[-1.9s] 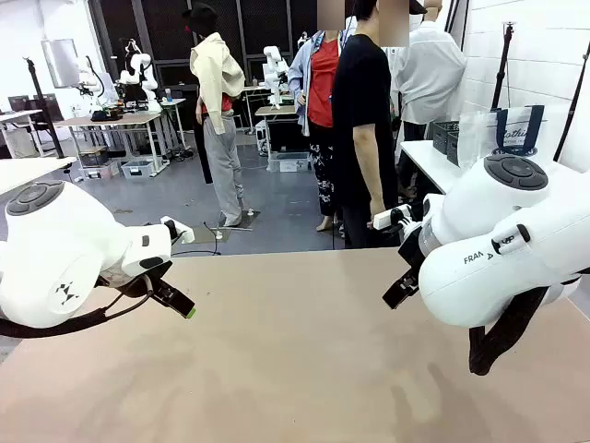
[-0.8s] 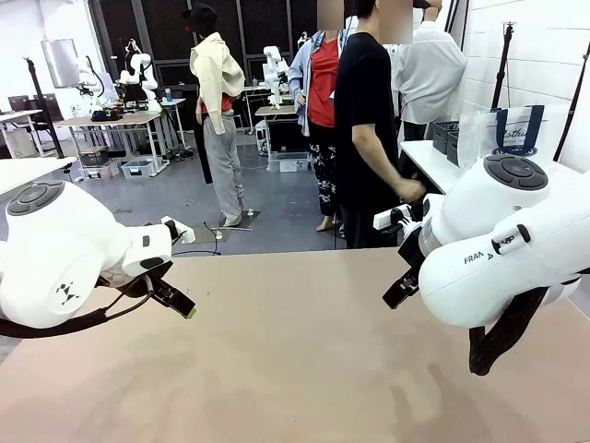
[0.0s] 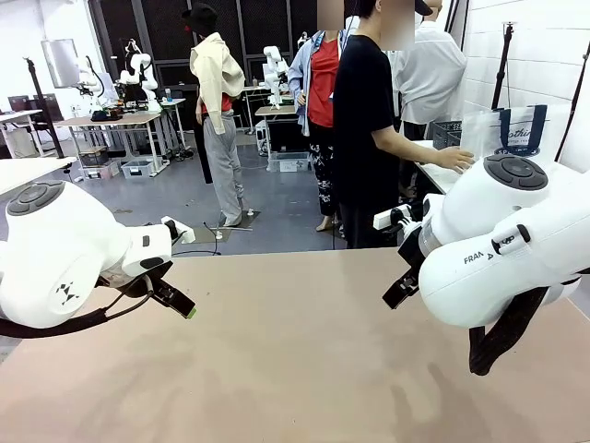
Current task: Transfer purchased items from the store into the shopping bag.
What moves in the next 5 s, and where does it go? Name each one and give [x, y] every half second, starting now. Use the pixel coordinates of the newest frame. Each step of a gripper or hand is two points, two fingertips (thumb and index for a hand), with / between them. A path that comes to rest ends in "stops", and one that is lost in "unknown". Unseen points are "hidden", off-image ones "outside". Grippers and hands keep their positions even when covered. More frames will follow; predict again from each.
translucent shopping bag with navy handles: [514, 146] [511, 144] [502, 139] [455, 118] [376, 166] [314, 207] [274, 251] [283, 270] stops
hand on the left: [464, 150]/[474, 155] [461, 146]/[465, 150] [448, 134]/[452, 138] [402, 130]/[408, 134] [345, 168]/[345, 175] outside [301, 219]/[296, 228] outside outside outside outside
hand on the right: outside [456, 166]/[462, 174] [448, 162]/[455, 171] [437, 169]/[453, 172] [394, 201]/[396, 211] [351, 235]/[351, 248] [322, 262]/[326, 279] [318, 253]/[327, 282] [316, 258]/[323, 289] [334, 250]/[341, 276] [380, 231]/[386, 243]
robot's left gripper: [191, 315]/[162, 297] [191, 315]/[162, 297] [191, 315]/[162, 297] [191, 315]/[162, 297] [188, 302]/[161, 280] [177, 287]/[152, 261] [177, 290]/[153, 263] [193, 304]/[172, 278] [188, 285]/[173, 265] [202, 245]/[185, 225] [211, 233]/[192, 213]
robot's right gripper: [419, 283]/[388, 305] [419, 283]/[388, 305] [419, 283]/[388, 305] [419, 283]/[388, 305] [419, 265]/[389, 289] [418, 250]/[390, 276] [418, 250]/[390, 276] [406, 263]/[378, 287] [395, 264]/[366, 284] [384, 231]/[356, 249] [380, 223]/[351, 241]

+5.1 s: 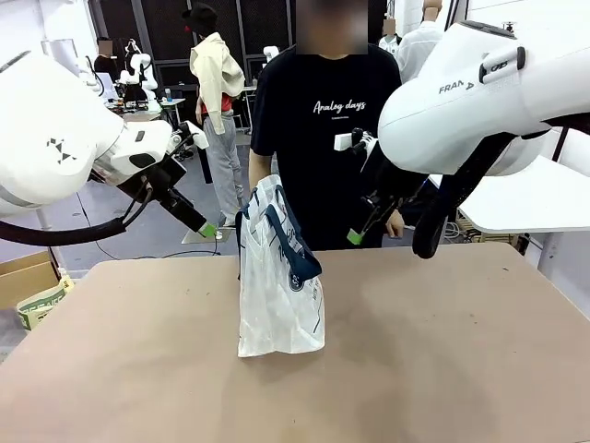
gray plastic basket: hidden [489, 149] [489, 149] [489, 149] [489, 149] [490, 149] [492, 145] [496, 127] [494, 129] [478, 149] [464, 187]
brown notebook: hidden [489, 152] [489, 152] [489, 152] [489, 152] [490, 152] [491, 149] [496, 132] [491, 134] [471, 156] [456, 192]
hand on the left: outside outside outside [336, 258]/[329, 265] [358, 251]/[350, 257] [385, 242]/[377, 248] [407, 235]/[398, 241] [404, 233]/[395, 239] [390, 237]/[381, 242] [351, 240]/[343, 247] outside
hand on the right: [389, 227]/[395, 236] [390, 225]/[401, 235] [370, 212]/[377, 223] [378, 189]/[386, 193] [405, 169]/[411, 176] [434, 150]/[437, 164] [457, 132]/[458, 151] [458, 116]/[461, 136] [451, 113]/[450, 132] [438, 122]/[429, 138] [429, 146]/[431, 161]
robot's left gripper: [211, 234]/[192, 214] [210, 205]/[191, 190] [243, 173]/[221, 171] [248, 175]/[223, 176] [261, 177]/[226, 188] [262, 181]/[227, 193] [264, 186]/[229, 197] [261, 192]/[225, 204] [258, 201]/[223, 212] [256, 210]/[232, 218] [250, 215]/[243, 217]
robot's right gripper: [380, 223]/[351, 240] [371, 207]/[334, 213] [353, 176]/[313, 175] [346, 178]/[306, 174] [331, 185]/[291, 174] [316, 191]/[277, 181] [309, 199]/[270, 187] [302, 206]/[263, 194] [302, 211]/[263, 197] [292, 217]/[268, 209] [283, 218]/[279, 217]

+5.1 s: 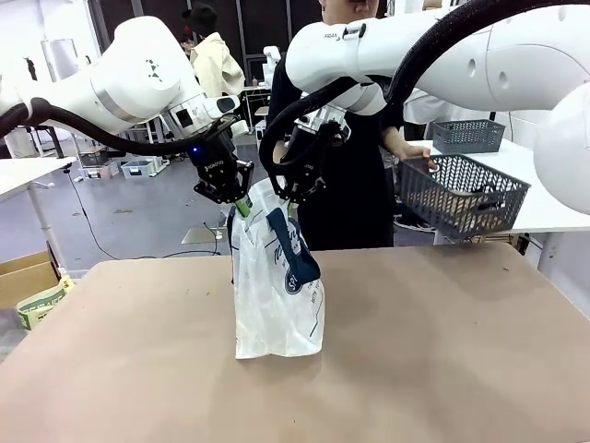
translucent shopping bag with navy handles: [277, 274] [273, 273] [270, 268] [280, 265] [288, 264] stops
gray plastic basket: [462, 196] [464, 246] [466, 280] [462, 293] stops
brown notebook: [454, 200] [454, 248] [452, 280] [446, 291] [444, 288] [449, 284] [437, 247] [392, 172] [289, 113] [282, 173] [289, 257]
black stapler: [484, 197] [489, 250] [490, 283] [484, 294] [481, 291] [481, 291] [478, 293] [470, 295] [466, 290] [468, 273] [463, 255]
pale tape roll: hidden [450, 291] [449, 317] [445, 330] [442, 325] stops
yellow tape measure: hidden [480, 297] [485, 325] [485, 339] [481, 335] stops
hand on the left: outside outside outside outside [402, 197]/[404, 208] [433, 253]/[427, 273] [419, 233]/[419, 246] [383, 168]/[389, 179] [276, 99]/[277, 111] [281, 153]/[269, 166] [288, 218]/[276, 231]
hand on the right: [428, 151]/[433, 166] [438, 188]/[441, 205] [436, 214]/[442, 231] [425, 227]/[433, 242] [431, 222]/[440, 239] [461, 247]/[479, 261] [471, 289]/[499, 299] [446, 298]/[490, 301] [442, 293]/[485, 297] [449, 276]/[492, 281] [438, 260]/[480, 263]
robot's left gripper: [248, 216]/[245, 217] [236, 222]/[235, 222] [211, 226]/[211, 226] [204, 229]/[203, 229] [222, 228]/[222, 228] stops
robot's right gripper: [282, 219]/[281, 218] [300, 223]/[299, 223] [339, 217]/[337, 217] [364, 219]/[363, 219] [357, 220]/[356, 220] [352, 220]/[351, 220] stops

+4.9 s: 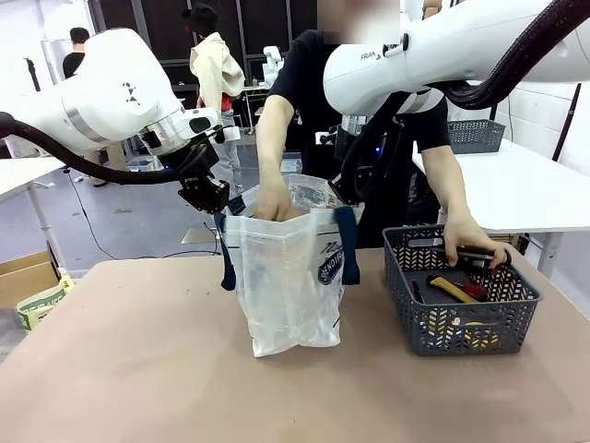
brown notebook: [289, 254] [289, 268] [288, 282] [288, 293] stops
black stapler: [478, 258] [406, 243] [335, 227] [279, 226] hidden hidden hidden hidden hidden hidden hidden
pale tape roll: [442, 325] [442, 325] [442, 325] [442, 325] [442, 325] [442, 325] [442, 325] [416, 291] [372, 235] [327, 179] [298, 161]
hand on the left: [289, 224]/[276, 238] [283, 191]/[276, 203] [278, 158]/[277, 169] [275, 133]/[277, 144] [281, 144]/[279, 155] [345, 190]/[343, 199] [418, 263]/[421, 280] [421, 264]/[424, 282] [377, 215]/[377, 233] [334, 167]/[331, 183] [305, 151]/[298, 168]
hand on the right: [452, 263]/[494, 267] [385, 248]/[421, 250] [319, 232]/[348, 234] [269, 226]/[292, 228] [272, 185]/[288, 188] [344, 182]/[353, 191] [425, 260]/[440, 269] outside outside outside outside

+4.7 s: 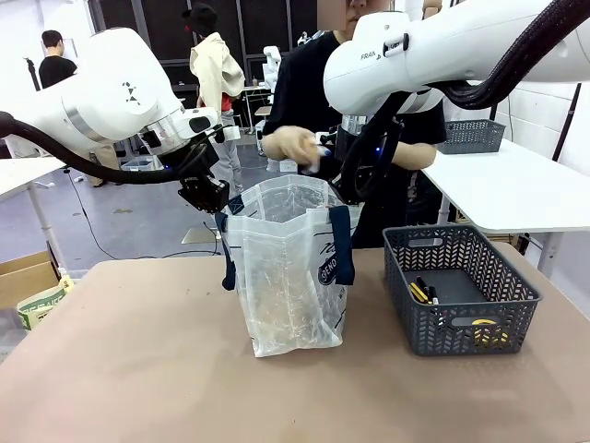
pale tape roll: [310, 157] [290, 164] [270, 172] [291, 324] stops
yellow tape measure: [489, 333] [489, 333] [489, 333] [489, 333] [489, 333] [489, 333] [481, 309] [468, 223] [419, 153] [322, 170] [284, 231]
marker pens: [428, 299] [428, 299] [428, 299] [428, 299] [428, 299] [428, 299] [442, 304] [441, 272] [398, 218] [310, 169] hidden
hand on the left: [316, 148]/[313, 163] [298, 154]/[288, 172] [279, 160]/[264, 180] [285, 140]/[275, 156] [350, 162]/[352, 171] [442, 284]/[428, 301] [442, 292]/[430, 305] [437, 262]/[430, 274] [398, 210]/[393, 222] [313, 160]/[304, 171] [285, 171]/[270, 186]
hand on the right: outside outside [292, 189]/[301, 210] [292, 128]/[282, 147] [441, 220]/[452, 228] [466, 316]/[485, 323] [463, 302]/[484, 311] [455, 219]/[475, 231] [412, 145]/[428, 162] [321, 158]/[332, 176] [287, 187]/[295, 202]

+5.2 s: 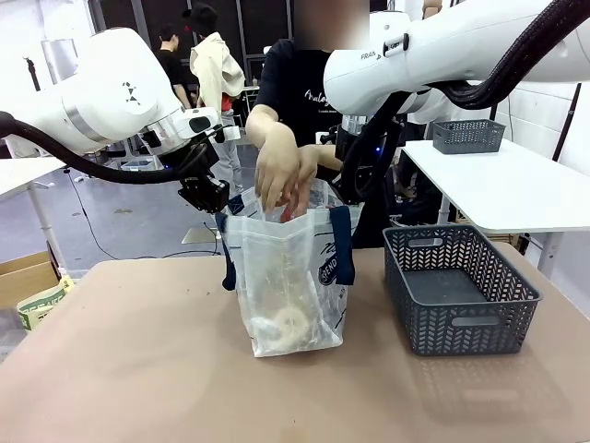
gray plastic basket: [460, 290] [460, 290] [460, 290] [460, 290] [460, 290] [460, 290] [461, 264] [461, 209] [474, 173] [506, 161] [529, 167]
yellow tape measure: [285, 268] [295, 334] [295, 334] [295, 334] [295, 334] [295, 334] [295, 334] [295, 334] [295, 334] [301, 330] [301, 330]
hand on the left: [289, 192]/[272, 209] [304, 160]/[292, 171] [307, 198]/[301, 211] [304, 197]/[297, 210] outside outside outside outside [397, 222]/[393, 234] [465, 151]/[475, 169] [502, 155]/[517, 167]
hand on the right: [289, 203]/[296, 216] [314, 155]/[324, 167] [420, 235]/[427, 245] [423, 234]/[430, 244] [414, 225]/[423, 233] [421, 225]/[427, 240] [422, 208]/[428, 223] [415, 169]/[413, 182] [426, 147]/[421, 165] [450, 145]/[442, 155] outside
robot's left gripper: [226, 226]/[225, 226] [226, 226]/[225, 226] [226, 226]/[225, 226] [226, 226]/[225, 226] [226, 226]/[225, 226] [226, 226]/[225, 226] [226, 226]/[225, 226] [228, 225]/[227, 225] [249, 216]/[249, 216] [260, 212]/[259, 212] [261, 213]/[261, 213]
robot's right gripper: [352, 220]/[351, 220] [352, 220]/[351, 220] [352, 220]/[351, 220] [352, 220]/[351, 220] [352, 220]/[351, 220] [352, 220]/[351, 220] [352, 220]/[351, 220] [347, 217]/[346, 217] [317, 209]/[316, 209] [312, 204]/[311, 204] [304, 203]/[303, 203]

